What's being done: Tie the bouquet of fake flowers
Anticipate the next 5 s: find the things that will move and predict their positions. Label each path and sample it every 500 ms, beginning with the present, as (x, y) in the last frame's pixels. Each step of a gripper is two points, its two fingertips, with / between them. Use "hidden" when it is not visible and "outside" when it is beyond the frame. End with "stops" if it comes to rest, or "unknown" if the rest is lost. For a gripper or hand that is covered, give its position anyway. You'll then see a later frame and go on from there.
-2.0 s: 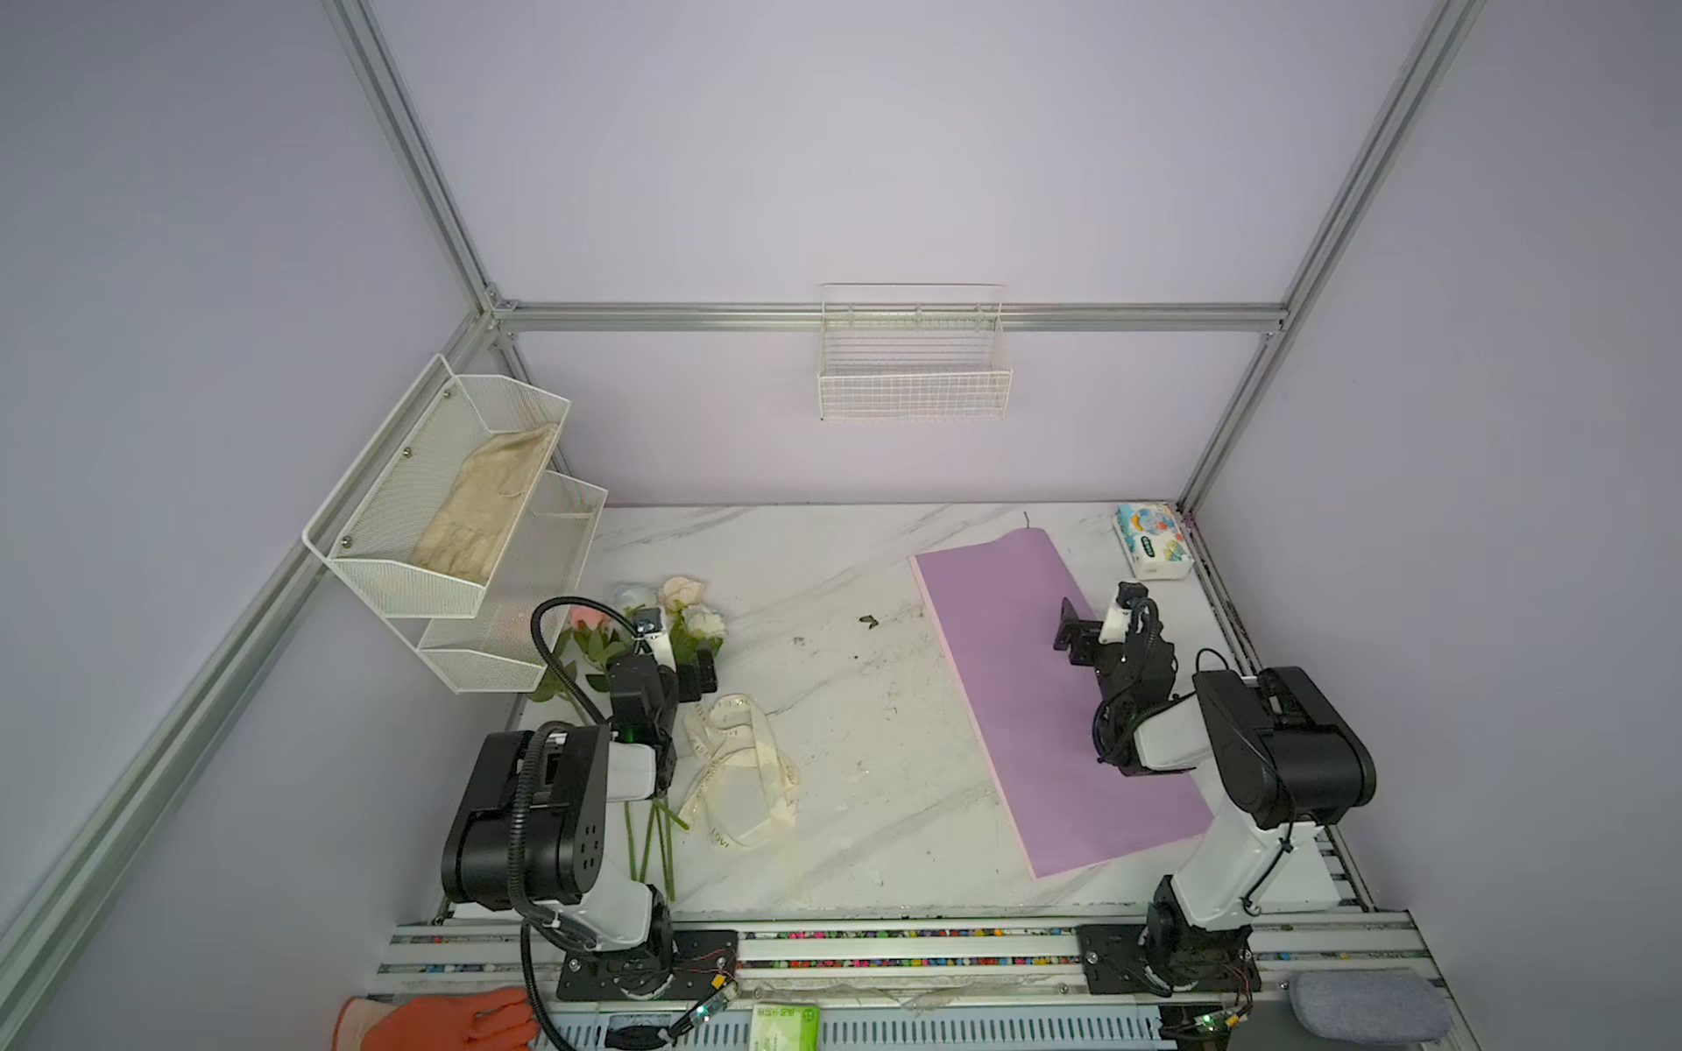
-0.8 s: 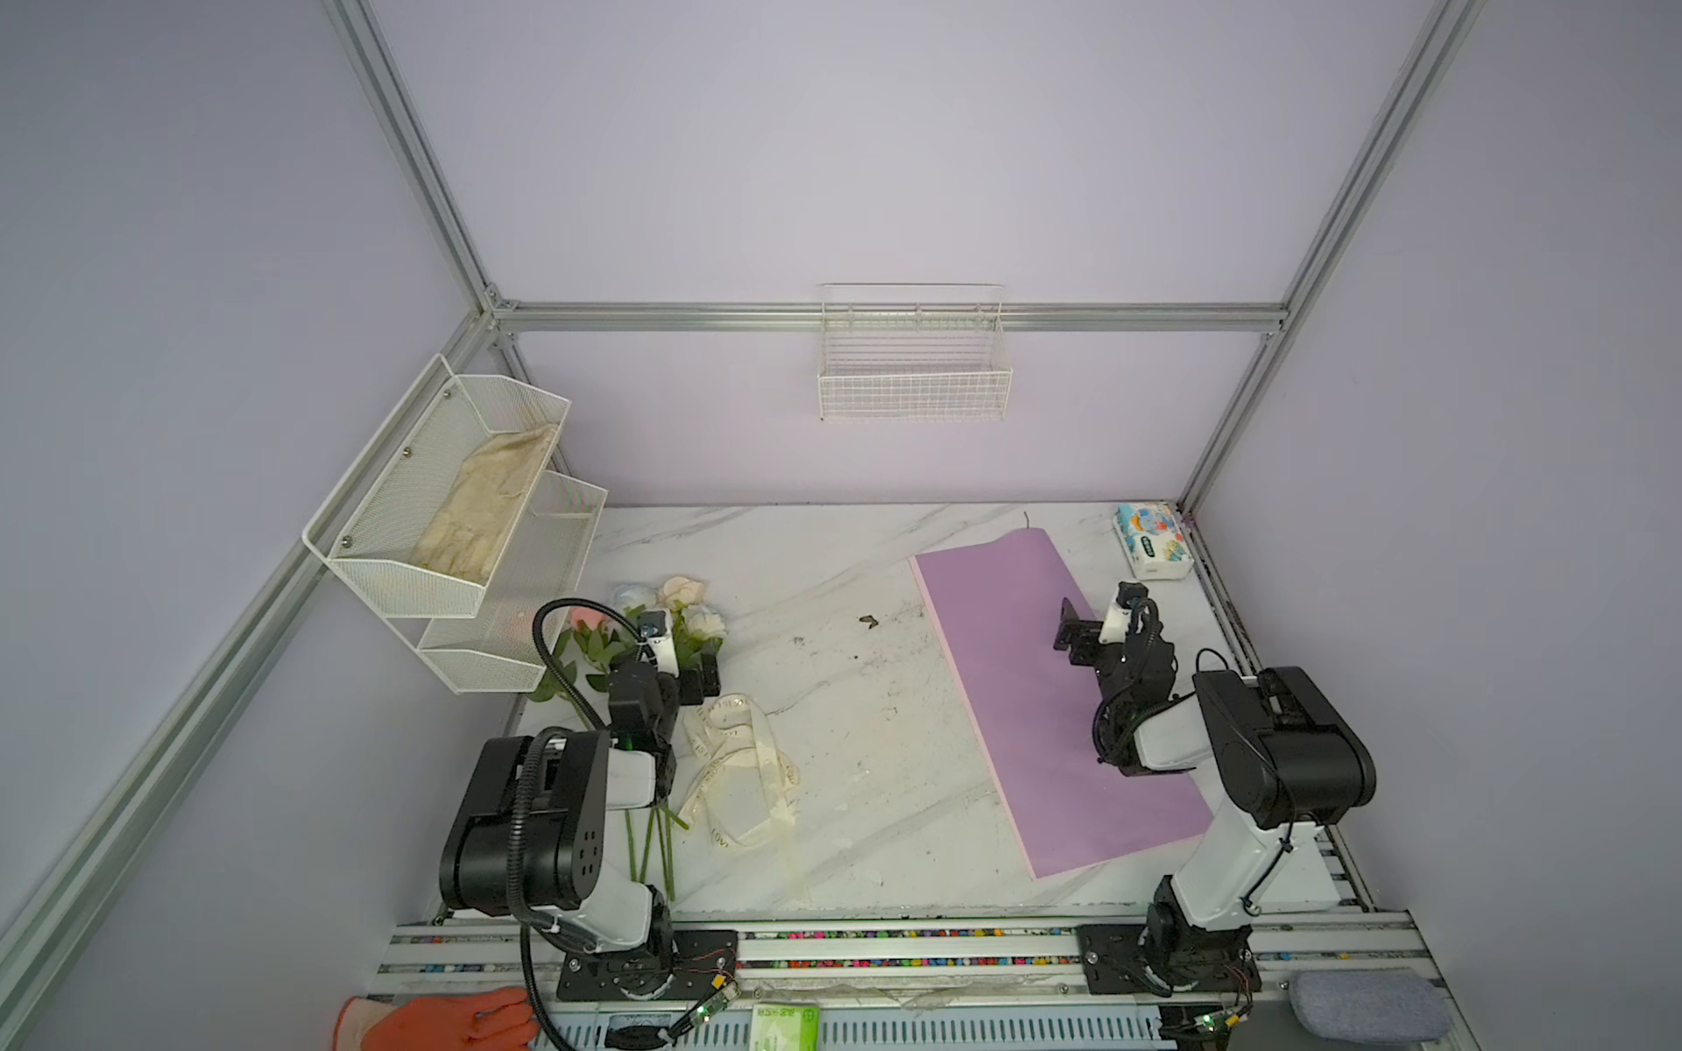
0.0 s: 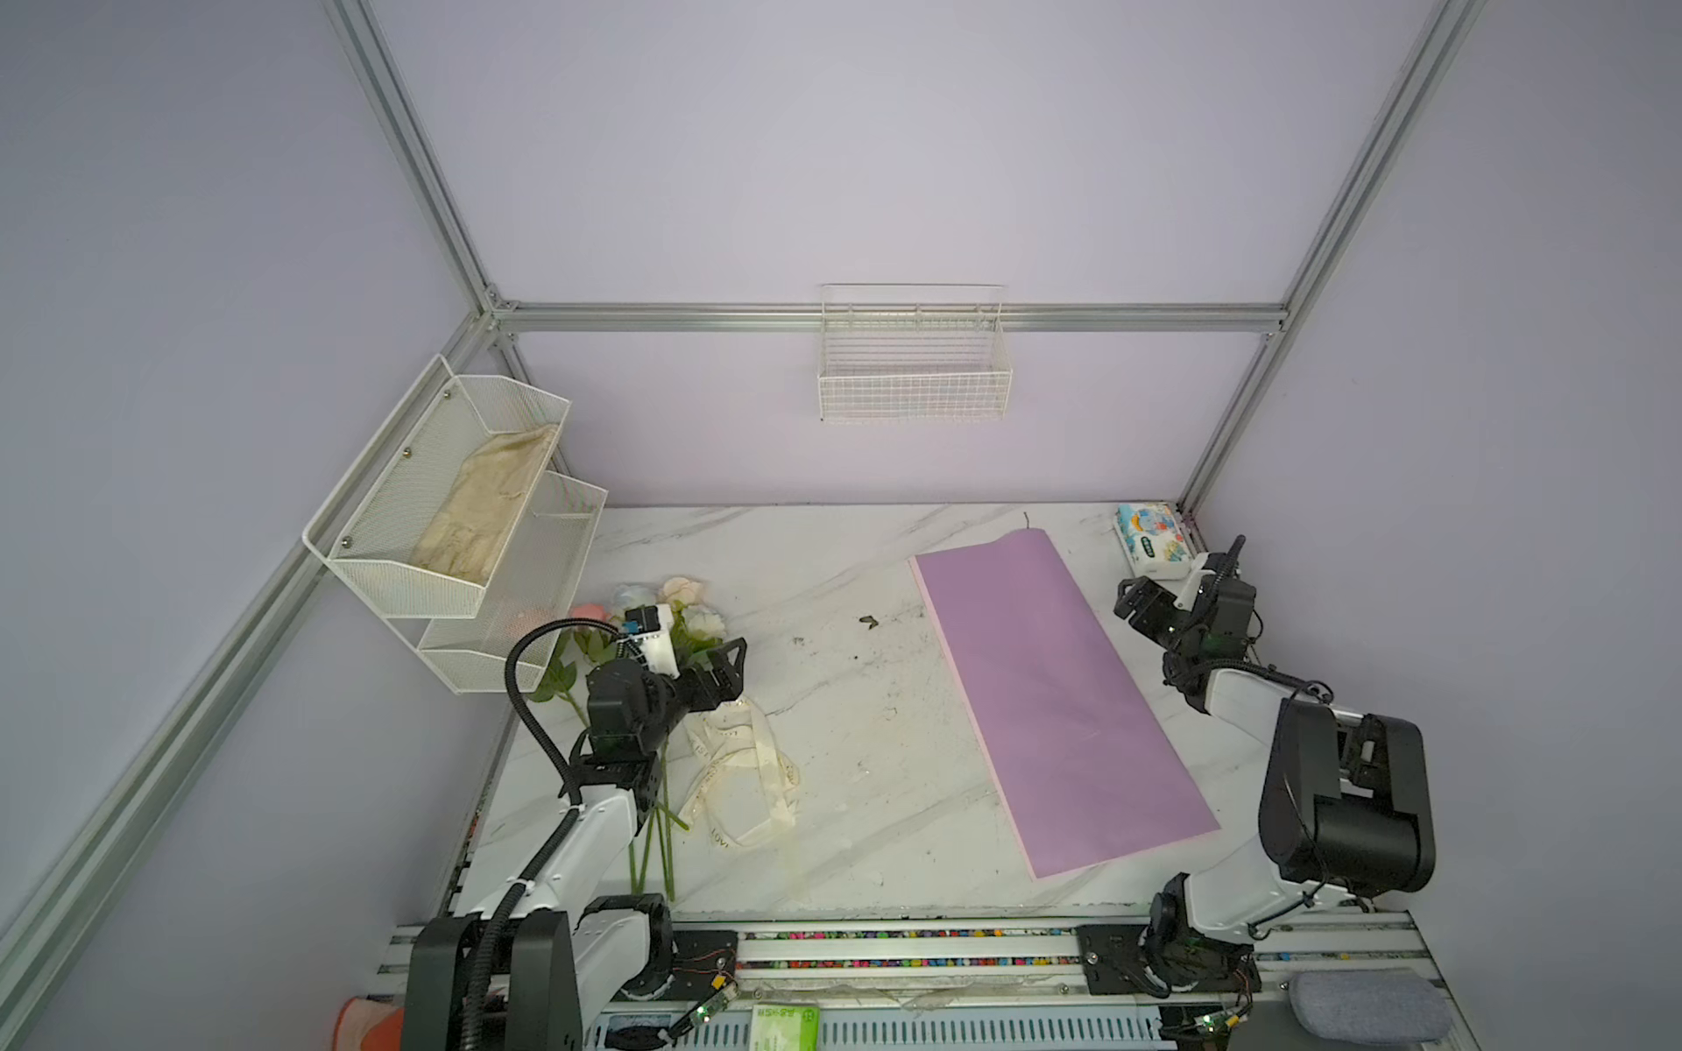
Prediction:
pink and purple wrapping paper: (1056, 702) (1056, 702) (1056, 702) (1026, 702) (976, 702) (934, 701) (924, 698) stops
robot's left gripper: (692, 650)/(743, 643) (772, 685)/(815, 684) (810, 695)/(854, 696) (856, 716)/(901, 721) (869, 719)/(914, 718) (846, 719)/(890, 704) (841, 702)/(874, 688) (841, 734)/(871, 720) (843, 794)/(873, 779) (844, 809)/(873, 795) (856, 807)/(885, 795)
robot's right gripper: (1119, 583)/(1160, 608) (1087, 625)/(1115, 645) (1019, 633)/(1046, 648) (1124, 615)/(1152, 643) (1090, 646)/(1116, 670) (994, 665)/(1016, 682) (981, 661)/(991, 669) (984, 643)/(1000, 653) (1003, 689)/(1022, 700) (1003, 704)/(1023, 715) (999, 709)/(1017, 719)

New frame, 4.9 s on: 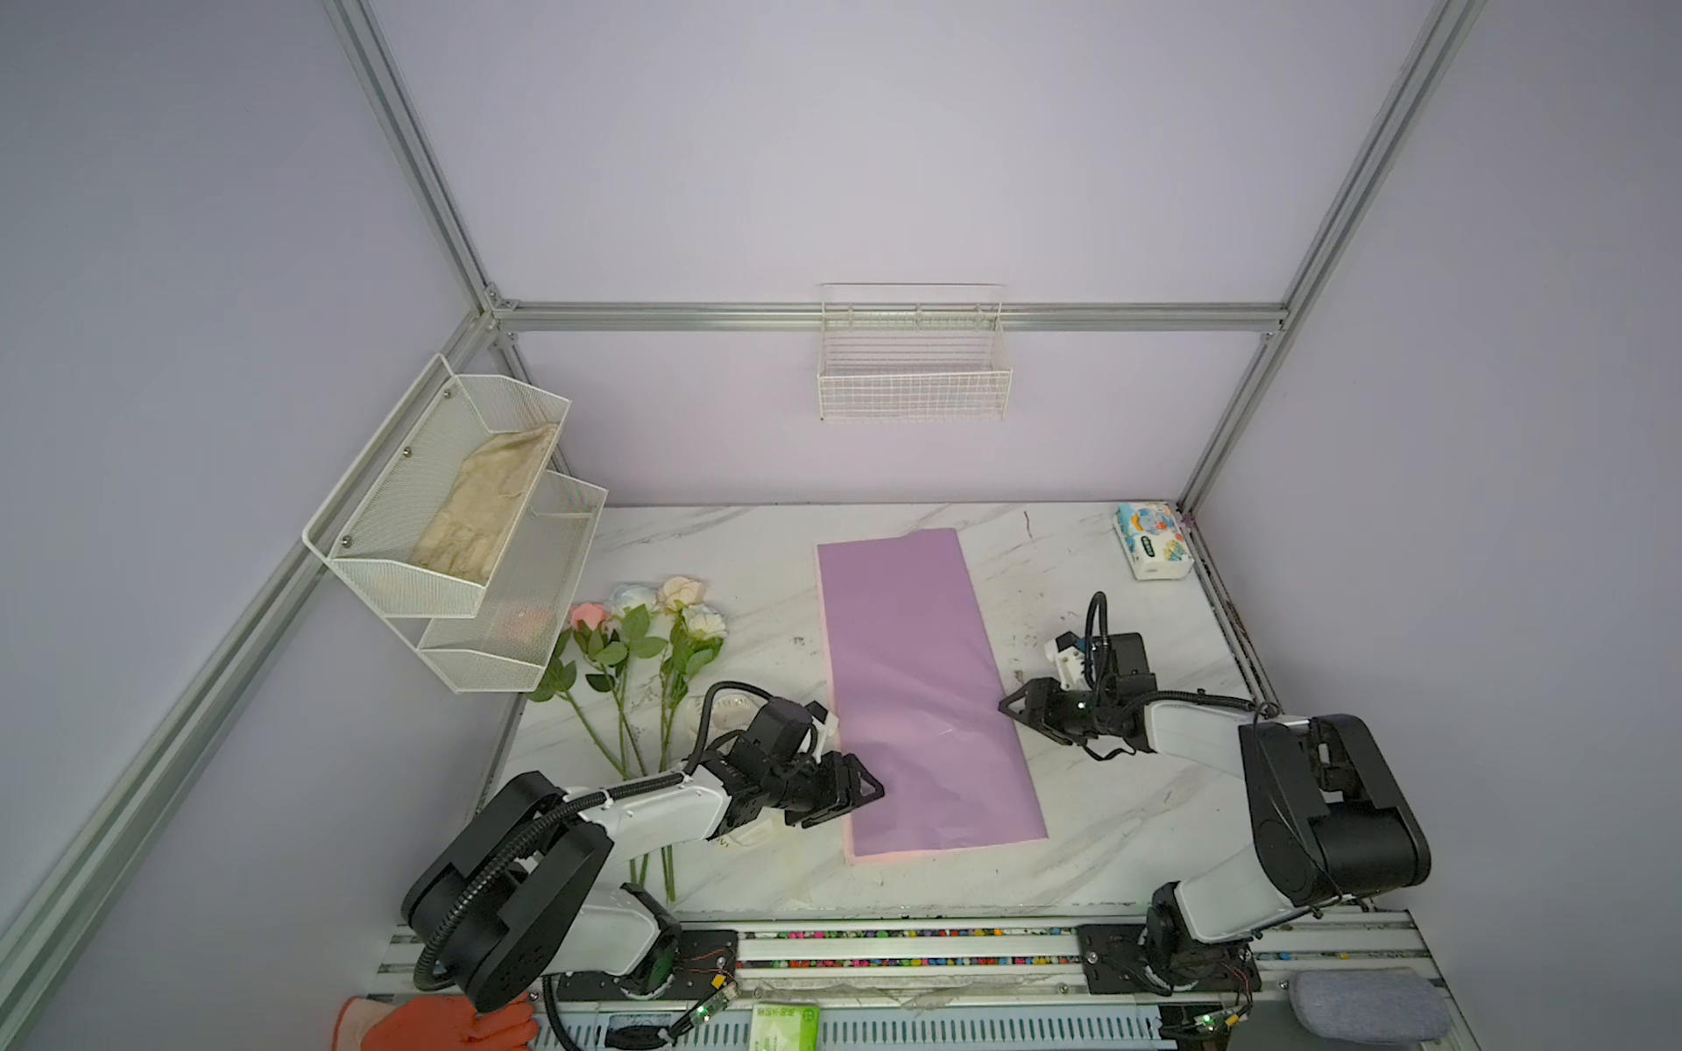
pink and purple wrapping paper: (920, 696) (922, 694) (922, 694) (922, 694) (924, 692) (925, 691) (924, 691) (922, 691) (920, 694) (941, 676) (961, 658)
robot's left gripper: (852, 808)/(882, 795) (871, 796)/(897, 781) (885, 767)/(913, 747) (880, 729)/(893, 719) (908, 687)/(908, 686) (910, 680)/(911, 679) (913, 676)/(914, 676) (882, 680)/(920, 663) (840, 648)/(871, 645) (886, 689)/(909, 688) (900, 714)/(920, 714)
robot's right gripper: (1000, 708)/(1018, 718) (995, 710)/(1012, 720) (992, 710)/(1010, 719) (1000, 706)/(1022, 716) (977, 676)/(1002, 667) (876, 795)/(905, 743) (895, 765)/(911, 744) (922, 737)/(923, 736) (994, 655)/(995, 655) (1019, 642)/(1020, 642) (1118, 617)/(1119, 618)

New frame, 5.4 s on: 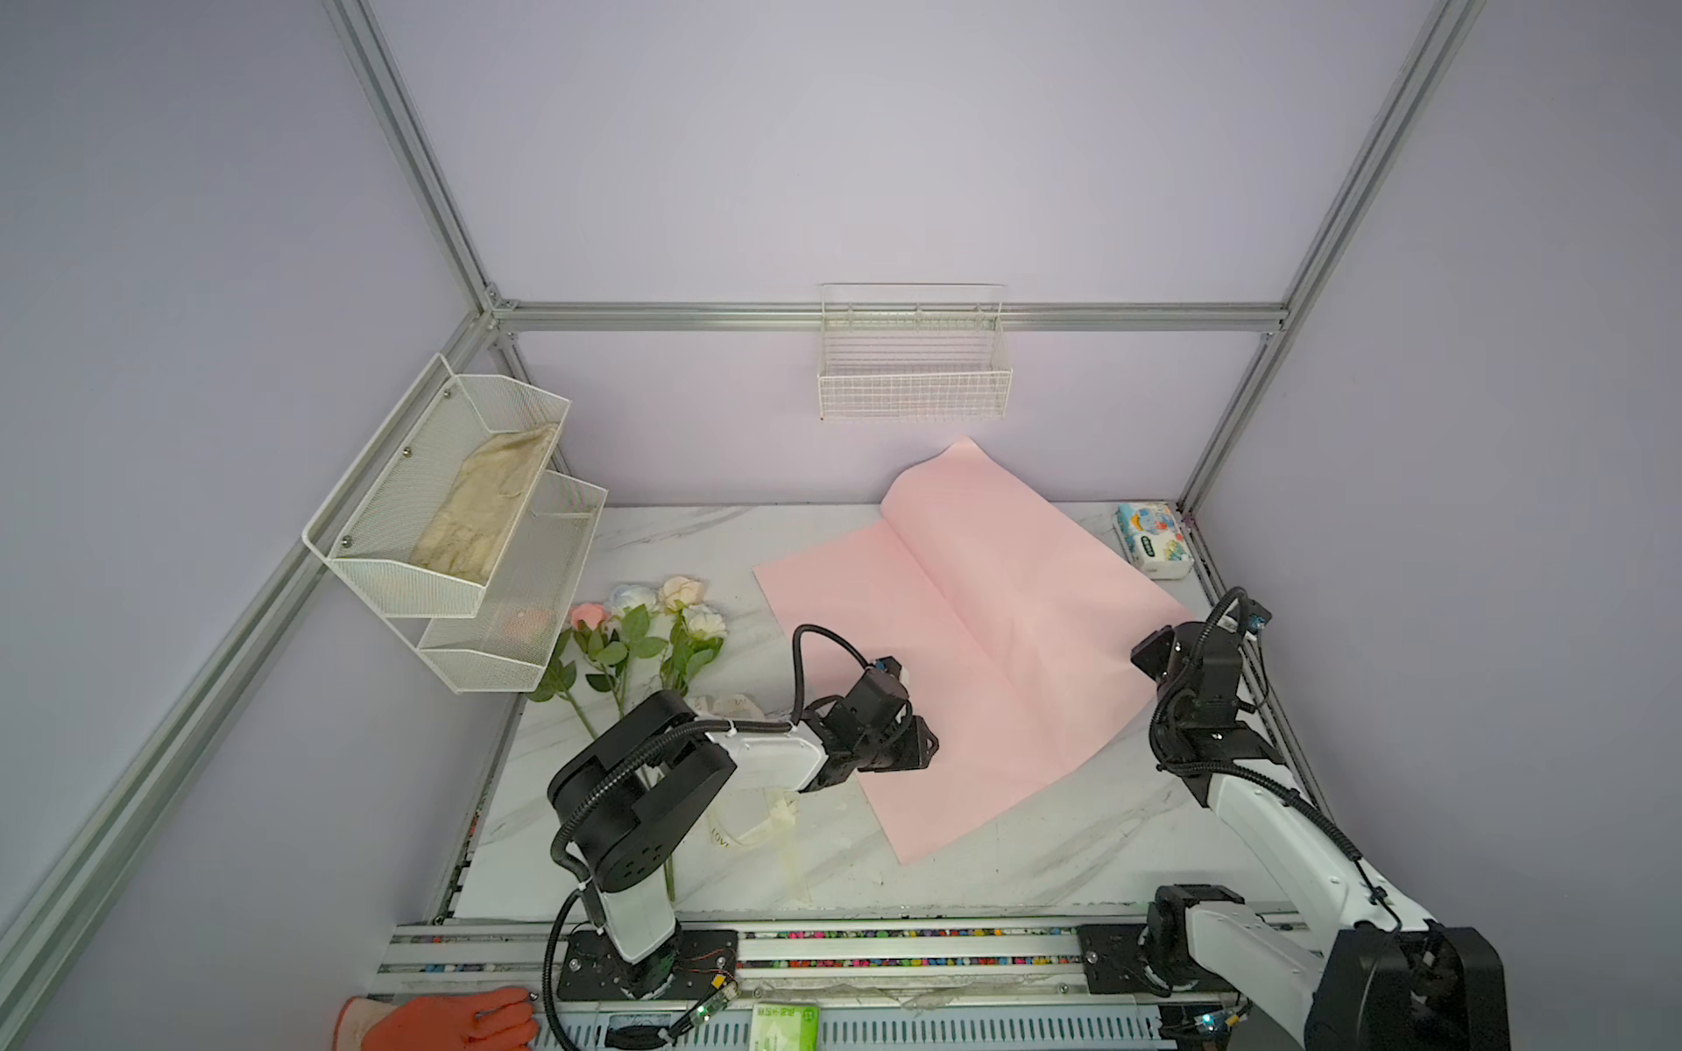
pink and purple wrapping paper: (978, 644) (965, 645) (953, 645) (941, 646) (942, 645) (943, 644) (943, 644) (943, 646) (955, 677) stops
robot's left gripper: (918, 751)/(937, 749) (905, 779)/(928, 777) (832, 666)/(869, 664) (859, 660)/(889, 664) (873, 701)/(892, 702) (879, 742)/(901, 742) (829, 703)/(865, 702) (755, 682)/(797, 672) (751, 672)/(794, 660) stops
robot's right gripper: (1177, 630)/(1178, 631) (1145, 626)/(1145, 627) (1136, 591)/(1137, 592) (1125, 590)/(1126, 591) (1122, 593)/(1122, 593) (1106, 580)/(1130, 586) (1011, 570)/(1036, 576) (895, 627)/(927, 623) (922, 667)/(946, 658) (924, 667)/(944, 654) (928, 654)/(954, 641)

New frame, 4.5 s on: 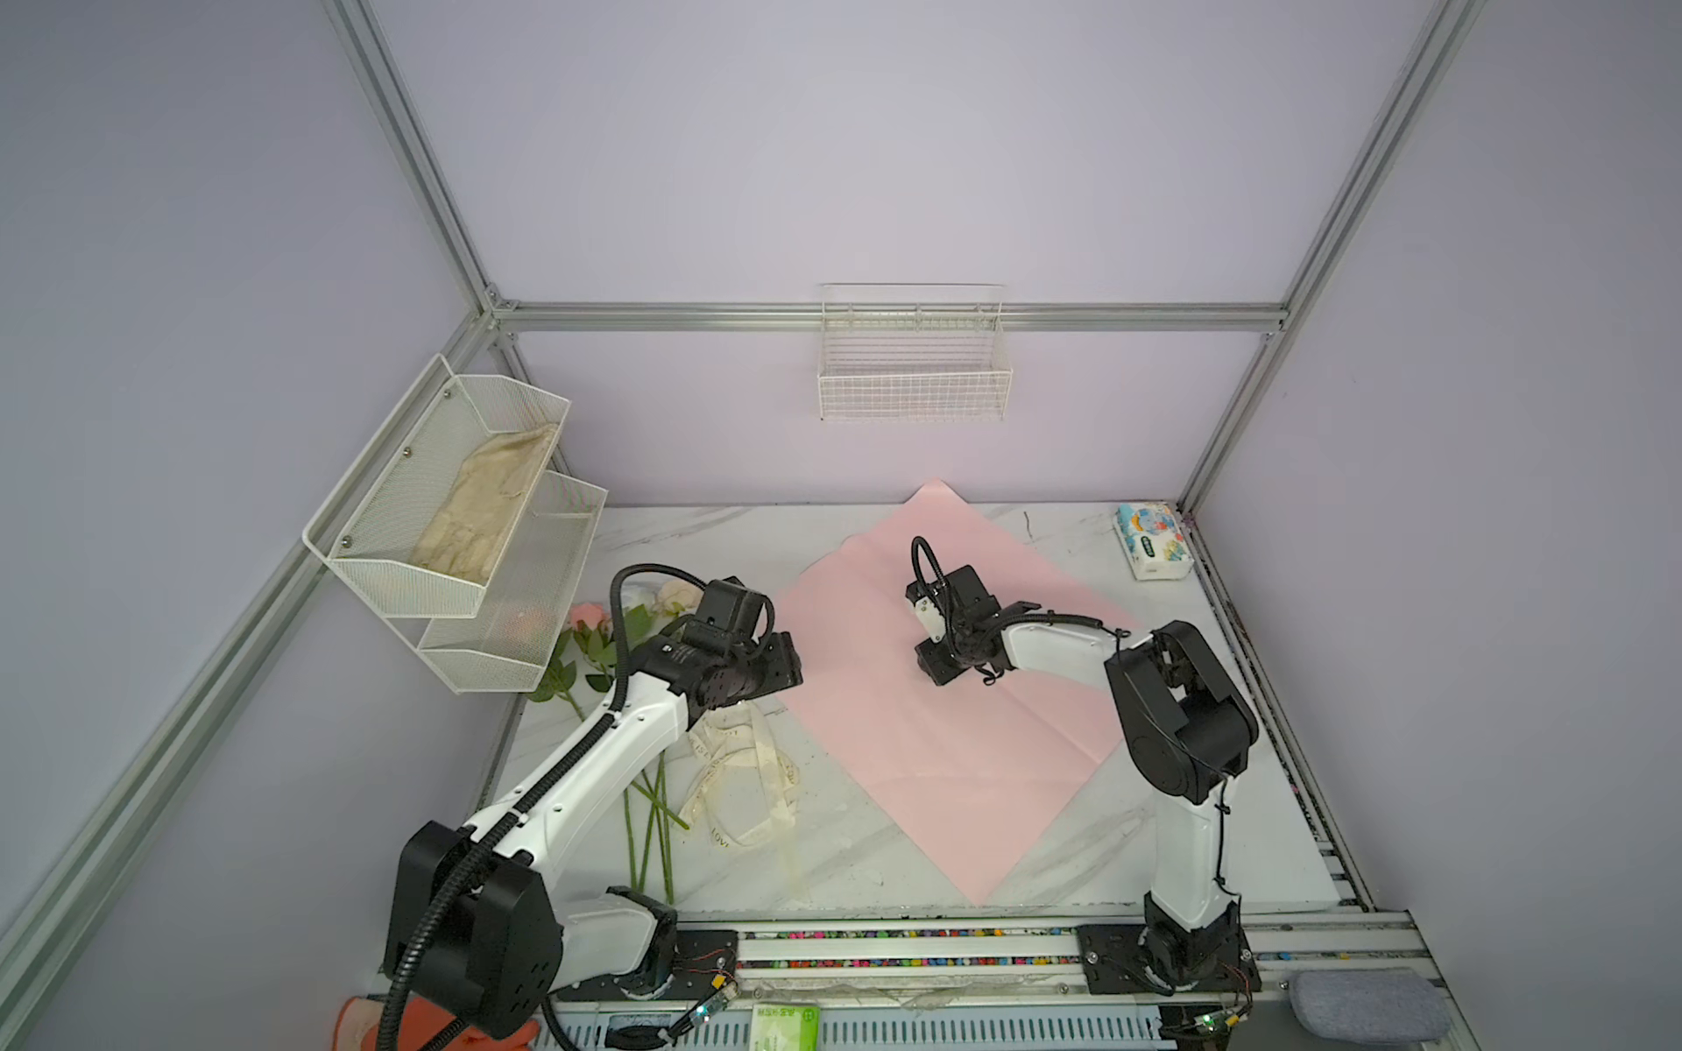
white fake rose: (678, 720) (678, 720) (678, 720) (678, 720) (678, 720) (678, 720) (678, 720) (680, 720) (686, 718) (696, 668) (782, 627)
robot's left gripper: (756, 676)/(799, 662) (760, 666)/(802, 655) (809, 639)/(843, 633) (809, 681)/(836, 674) (754, 663)/(786, 656) (661, 697)/(681, 691) (668, 712)/(678, 709) (673, 714)/(688, 712) (683, 712)/(686, 712) (681, 648)/(684, 648) (804, 587)/(805, 587)
robot's right gripper: (922, 666)/(942, 653) (934, 649)/(961, 637) (1065, 626)/(1097, 637) (1060, 623)/(1092, 630) (1000, 593)/(1028, 597) (899, 622)/(921, 620) (896, 618)/(918, 617) (895, 621)/(917, 620) (896, 627)/(918, 626) (893, 620)/(916, 619) (946, 575)/(968, 582)

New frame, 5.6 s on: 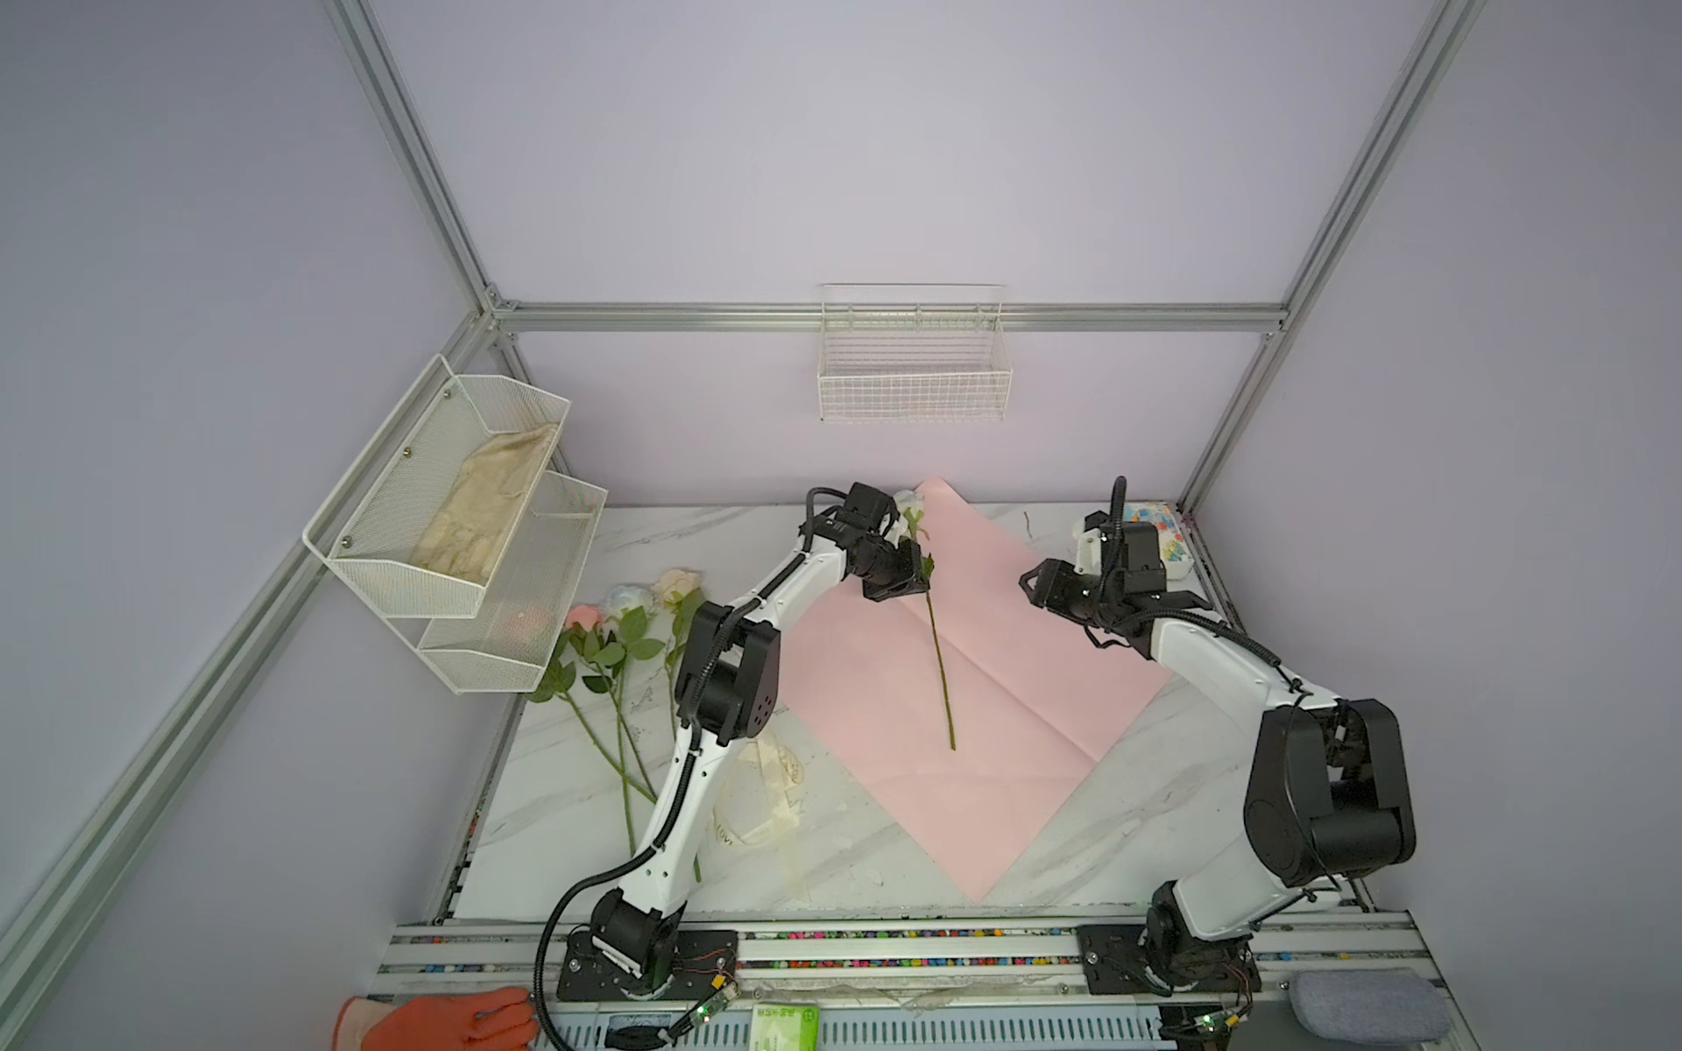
cream fake rose: (678, 688) (678, 688) (678, 688) (678, 688) (678, 688) (678, 688) (681, 685) (738, 653) (902, 574) (910, 597) (920, 602)
robot's left gripper: (929, 584)/(929, 584) (948, 600)/(949, 599) (943, 604)/(956, 599) (845, 563)/(870, 557) (673, 679)/(696, 668) (657, 702)/(678, 692) (675, 709)/(677, 708) (708, 668)/(709, 668) (904, 591)/(905, 591) (910, 608)/(911, 608) (912, 610)/(927, 606)
robot's right gripper: (1020, 580)/(1045, 590) (1012, 594)/(1036, 604) (1009, 602)/(1032, 612) (983, 601)/(1004, 608) (884, 609)/(904, 606) (863, 622)/(883, 616) (843, 644)/(863, 635) (901, 600)/(934, 593) (1006, 583)/(1043, 596) (1008, 597)/(1041, 612) (1002, 604)/(1035, 620)

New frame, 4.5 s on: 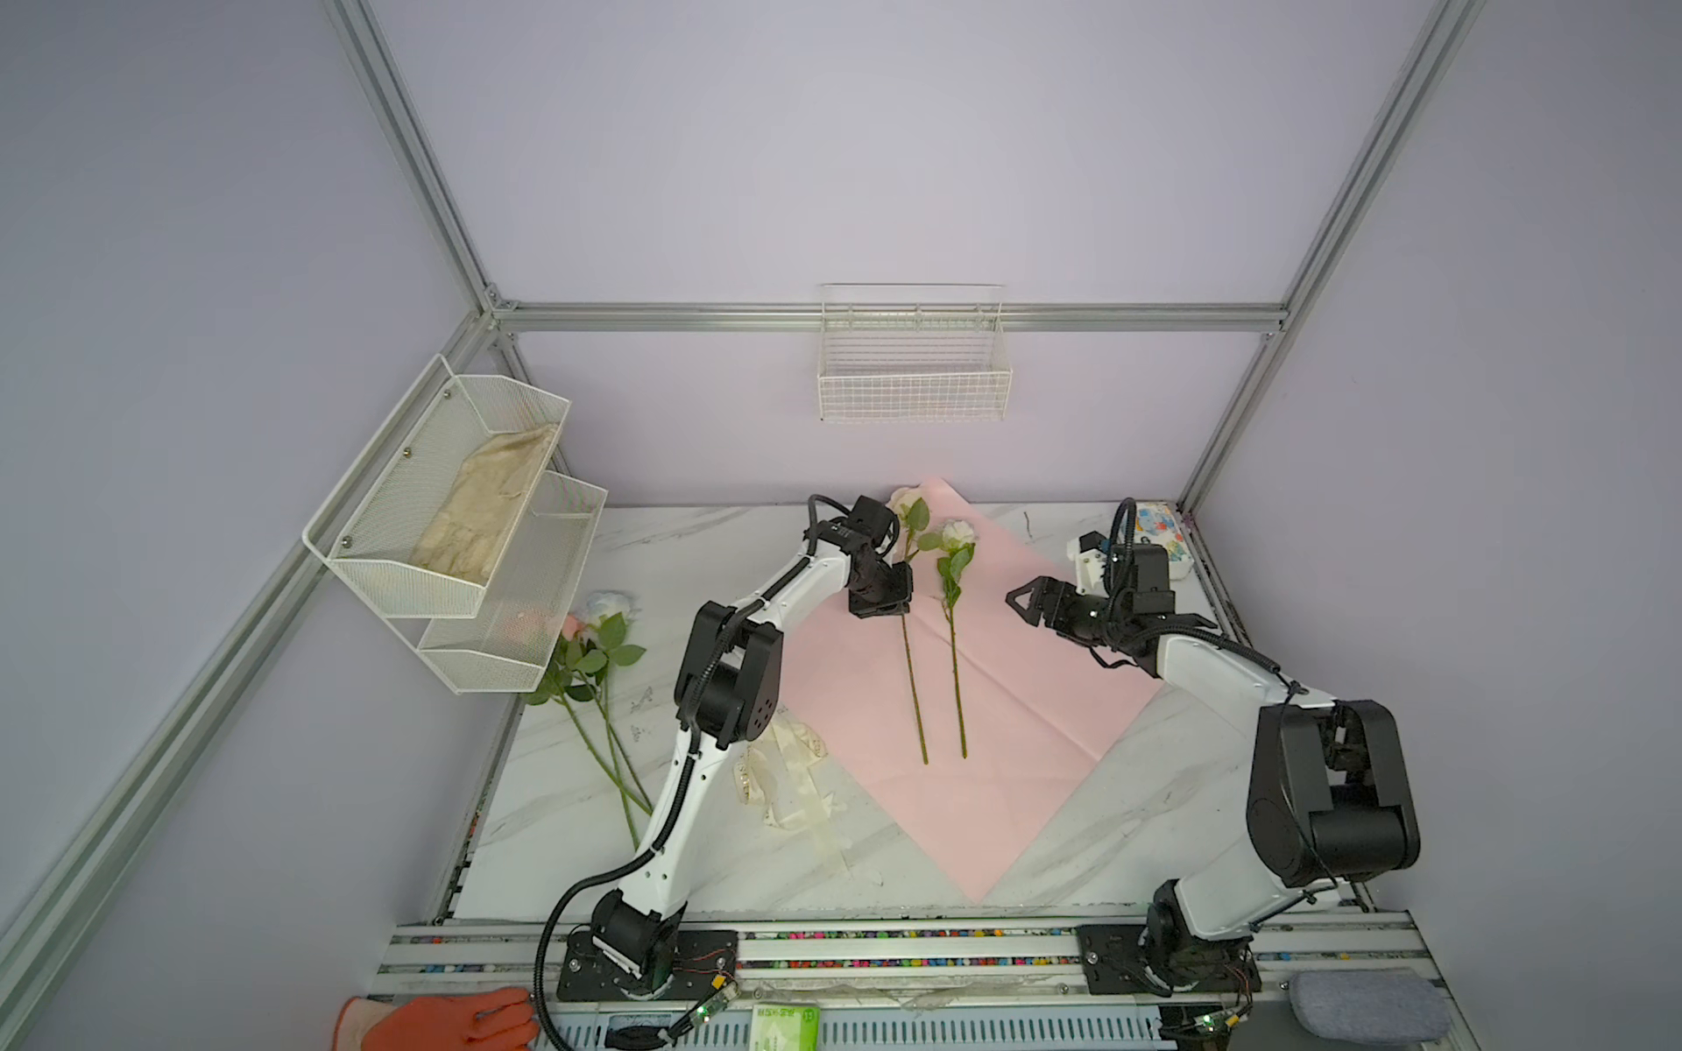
pale blue fake rose: (615, 707) (615, 707) (615, 707) (615, 707) (615, 707) (627, 709) (659, 701) (667, 710) stops
pink fake rose: (612, 723) (612, 723) (612, 723) (612, 723) (612, 723) (619, 724) (646, 714) stops
robot's left gripper: (910, 608)/(910, 608) (913, 610)/(926, 607) (844, 581)/(875, 576) (627, 703)/(655, 689) (599, 763)/(641, 737) (620, 761)/(650, 740) (670, 734)/(677, 730) (673, 746)/(678, 744) (668, 746)/(673, 743) (669, 731)/(676, 728) (641, 707)/(658, 701)
robot's right gripper: (1008, 597)/(1041, 612) (1003, 604)/(1035, 620) (953, 597)/(983, 606) (840, 631)/(874, 622) (835, 642)/(871, 630) (837, 651)/(873, 637) (839, 649)/(878, 635) (841, 650)/(879, 636) (842, 650)/(881, 636) (847, 636)/(888, 621) (848, 639)/(889, 624)

